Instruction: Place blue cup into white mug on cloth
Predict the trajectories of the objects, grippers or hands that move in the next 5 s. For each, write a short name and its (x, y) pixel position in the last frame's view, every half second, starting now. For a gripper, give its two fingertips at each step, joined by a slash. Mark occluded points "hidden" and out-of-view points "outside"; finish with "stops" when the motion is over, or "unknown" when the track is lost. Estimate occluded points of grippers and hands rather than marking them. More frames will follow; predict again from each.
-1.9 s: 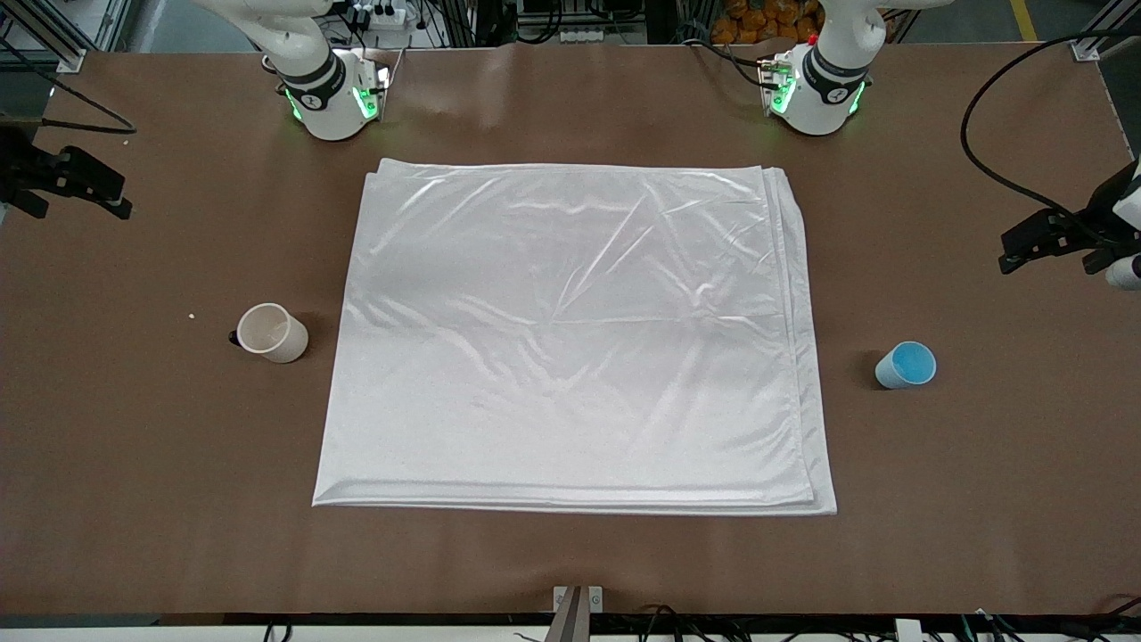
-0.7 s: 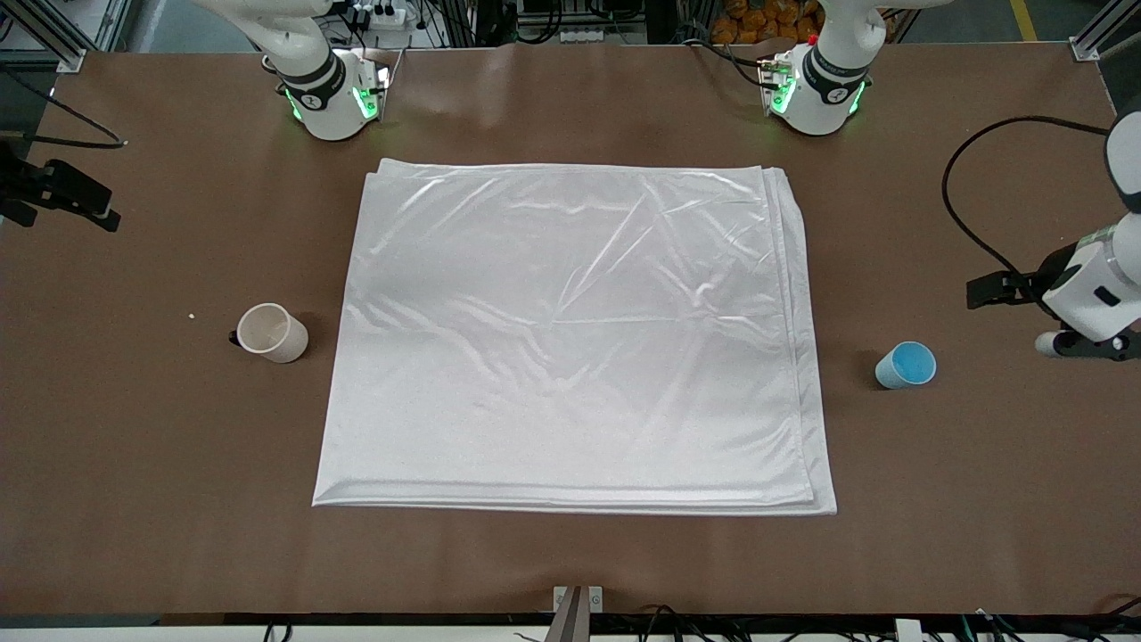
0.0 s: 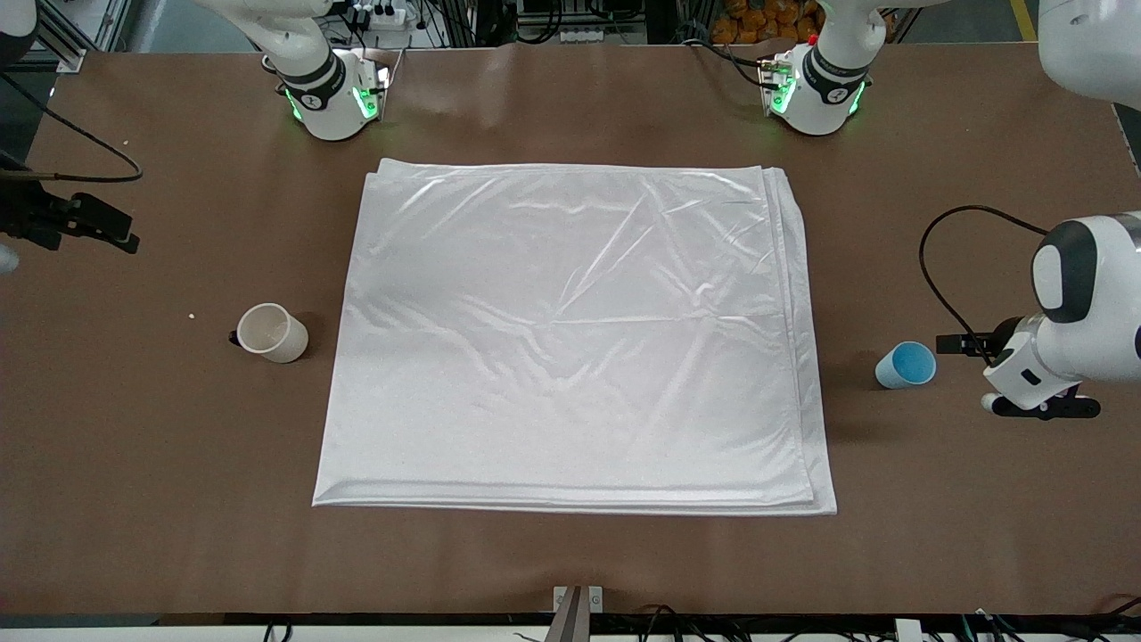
blue cup: (906, 366) (906, 366) (906, 366) (905, 368) (909, 380) (921, 381) (912, 377) (864, 375) (819, 370) (783, 361) (758, 354)
robot's left gripper: (944, 347)/(1003, 347) (928, 367)/(983, 367) (914, 372)/(966, 372) (917, 373)/(933, 373) (928, 380)/(931, 380) (947, 382)/(950, 382) (939, 377)/(942, 377) (882, 372)/(885, 372) (837, 365)/(840, 364) (793, 353)/(795, 352) (774, 346)/(777, 345)
robot's right gripper: (62, 243)/(133, 246) (91, 277)/(155, 269) (121, 300)/(178, 280) (153, 314)/(206, 284) (173, 321)/(218, 286) (188, 335)/(223, 294) (193, 346)/(219, 301) (204, 362)/(219, 316) (219, 364)/(227, 319) (225, 364)/(232, 321) (229, 362)/(235, 319)

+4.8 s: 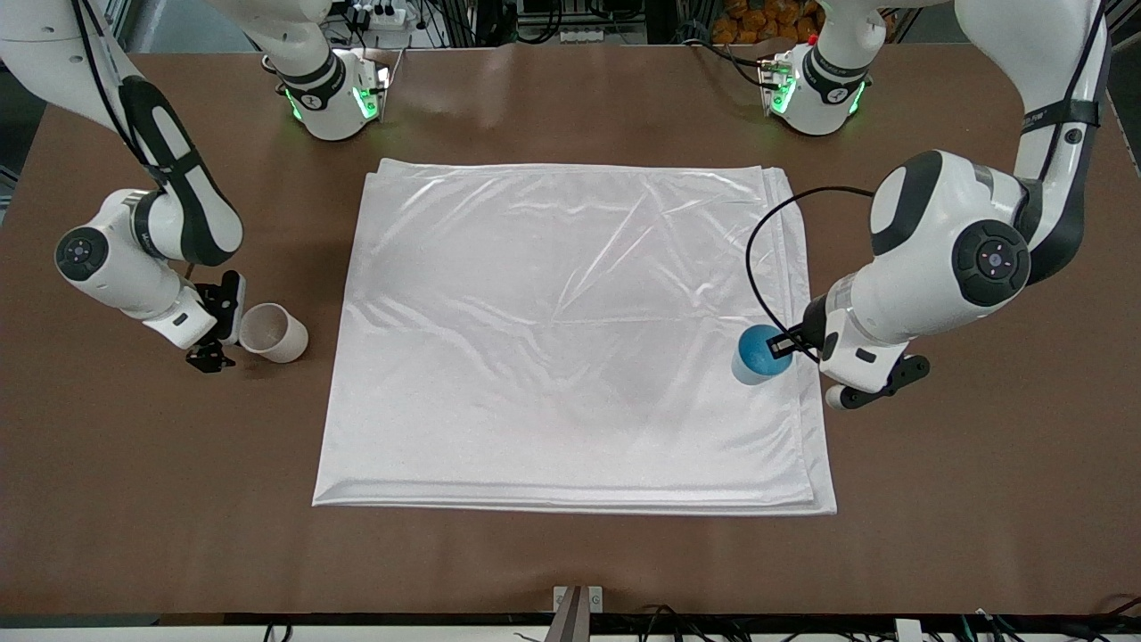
blue cup: (761, 355) (754, 353) (746, 351) (738, 348) (733, 348) (733, 348) (734, 348) (736, 348) (737, 349) (727, 343) (705, 333)
white mug: (271, 333) (271, 333) (263, 336) (253, 338) (260, 342) (336, 343) (433, 333) (519, 319) (539, 319) stops
robot's left gripper: (777, 347)/(780, 346) (768, 345)/(771, 344) (756, 342)/(759, 340) (752, 340)/(754, 339) (746, 338)/(749, 336) (747, 338)/(749, 337) (748, 338)/(750, 337) (750, 339)/(752, 338) (752, 340)/(755, 339) (745, 337)/(747, 336) (718, 325)/(721, 323)
robot's right gripper: (228, 362)/(234, 319) (233, 361)/(239, 319) (239, 352)/(242, 332) (225, 354)/(226, 345) (220, 357)/(221, 348) (299, 365)/(301, 354) (414, 336)/(416, 325) (481, 328)/(483, 318) (499, 324)/(500, 314) (507, 322)/(509, 314) (509, 328)/(511, 316)

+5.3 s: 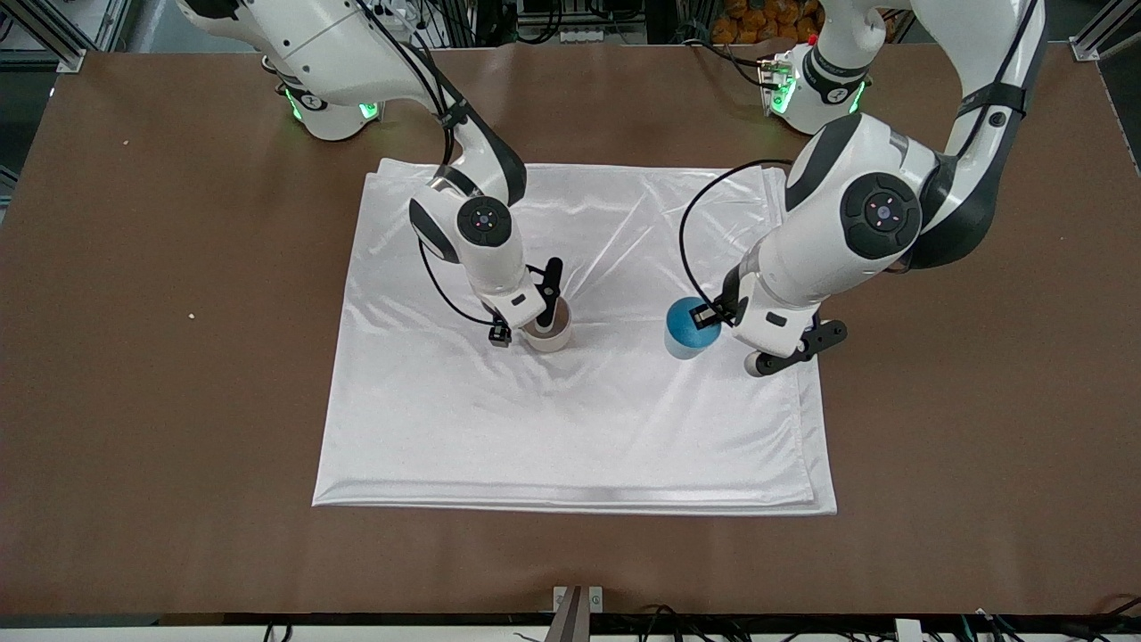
blue cup: (692, 328) (659, 312) (620, 291) (590, 284) (569, 289) (553, 294) (553, 303) (553, 312) stops
robot's left gripper: (707, 319)/(710, 318) (688, 310)/(691, 309) (635, 283)/(638, 282) (603, 271)/(606, 271) (581, 275)/(583, 275) (568, 291)/(571, 291) (559, 300)/(562, 300) (563, 306)/(565, 306) (562, 311)/(565, 311) (541, 312)/(579, 310) (541, 313)/(592, 308)
robot's right gripper: (505, 340)/(512, 309) (467, 335)/(484, 290) (412, 311)/(444, 266) (337, 299)/(384, 258) (234, 297)/(295, 262) (154, 280)/(225, 251) (86, 262)/(167, 251) (78, 259)/(155, 253) (63, 262)/(138, 259) (58, 256)/(131, 257) (64, 244)/(136, 247)

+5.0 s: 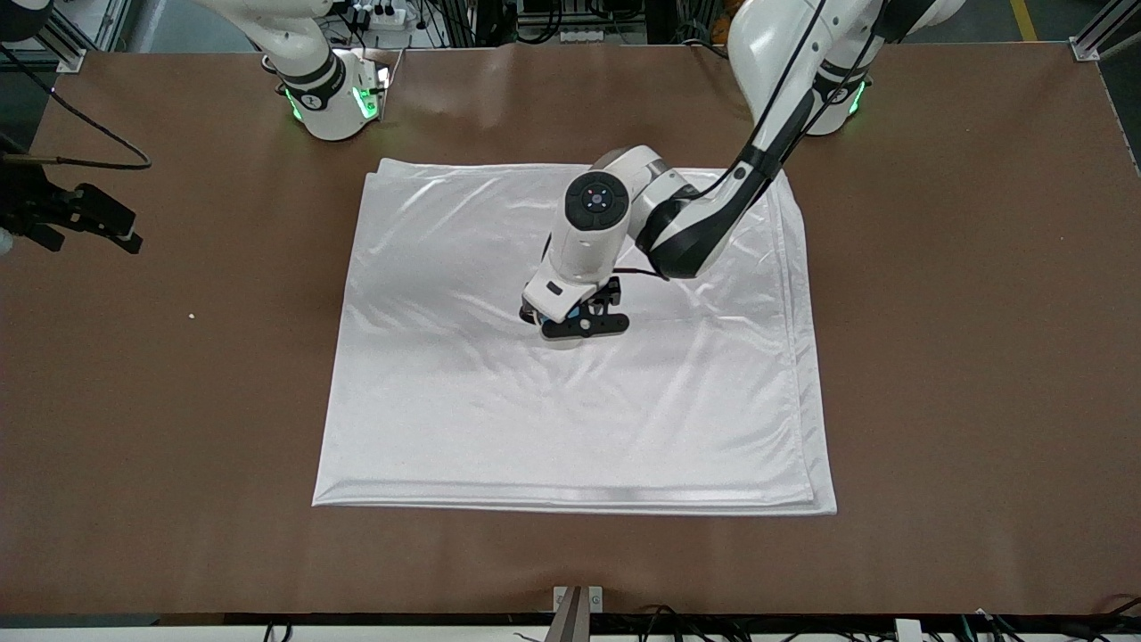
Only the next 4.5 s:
robot's left gripper: (541, 313)/(592, 308) (640, 368)/(695, 356) (796, 416)/(851, 403) (877, 400)/(936, 387) (932, 310)/(1001, 301) (958, 249)/(1032, 239) (943, 221)/(1018, 225) stops

